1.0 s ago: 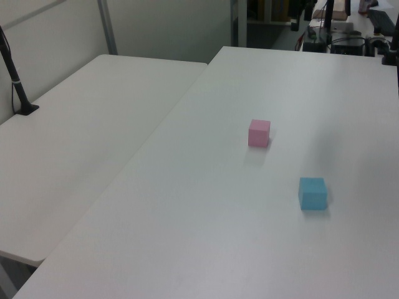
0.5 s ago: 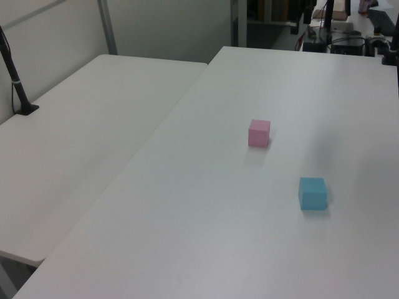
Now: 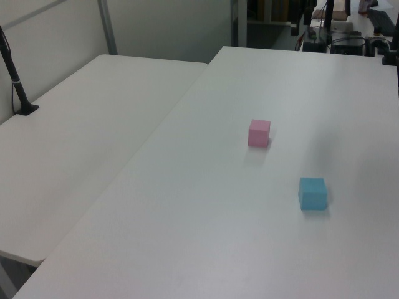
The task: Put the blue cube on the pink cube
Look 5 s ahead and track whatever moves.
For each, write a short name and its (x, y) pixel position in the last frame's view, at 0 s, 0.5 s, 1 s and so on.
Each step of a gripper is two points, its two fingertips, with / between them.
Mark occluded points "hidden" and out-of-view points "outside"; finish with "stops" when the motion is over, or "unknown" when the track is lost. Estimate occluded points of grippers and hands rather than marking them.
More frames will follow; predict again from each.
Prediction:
blue cube: (313, 194) (313, 194) (313, 194) (313, 194) (313, 194) (313, 194) (313, 194) (313, 194) (312, 193) (302, 128) (281, 100)
gripper: (307, 26)/(295, 36) (304, 32)/(293, 41) (292, 33)/(281, 42) (275, 60)/(268, 71) (275, 83)/(273, 95) (289, 114)/(294, 129) (302, 154)/(311, 174) (308, 177)/(317, 198) (311, 189)/(317, 203) (305, 121)/(307, 132) (283, 86)/(280, 94)

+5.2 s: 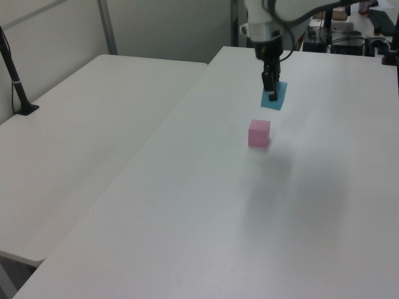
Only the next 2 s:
blue cube: (274, 95) (262, 113) (258, 116) stops
gripper: (277, 92)/(274, 101) (267, 111)/(264, 120) (262, 112)/(259, 121) (262, 106)/(259, 121) (288, 56)/(282, 68)

